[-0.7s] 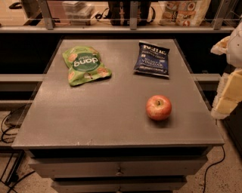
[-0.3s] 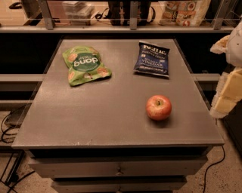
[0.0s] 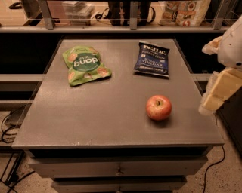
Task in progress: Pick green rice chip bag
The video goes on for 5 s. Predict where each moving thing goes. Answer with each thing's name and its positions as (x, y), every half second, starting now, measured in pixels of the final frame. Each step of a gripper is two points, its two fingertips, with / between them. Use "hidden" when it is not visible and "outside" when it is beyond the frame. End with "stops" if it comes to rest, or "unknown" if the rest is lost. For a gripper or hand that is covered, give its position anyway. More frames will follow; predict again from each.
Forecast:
green rice chip bag: (85, 65) (85, 65) (85, 65) (85, 65) (85, 65) (85, 65) (85, 65) (85, 65) (85, 65) (81, 65) (81, 65)
robot gripper: (203, 112)/(203, 51) (169, 102)/(175, 51) (150, 96)/(157, 50) (138, 93)/(145, 50) (126, 90)/(132, 49) (110, 86)/(117, 47) (98, 84)/(107, 49) (90, 83)/(99, 52) (85, 82)/(94, 55) (82, 77)/(90, 59) (82, 76)/(89, 60)

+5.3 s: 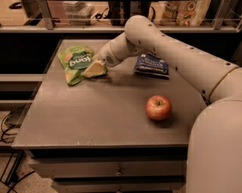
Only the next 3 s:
green rice chip bag: (80, 64) (82, 63) (82, 63) (83, 58) (86, 46) (93, 26) (100, 6)
robot gripper: (82, 75)/(88, 61) (83, 70)/(87, 61) (82, 67)/(85, 61) (85, 58)/(88, 53) (89, 40)/(91, 36) (93, 24)/(94, 20) outside

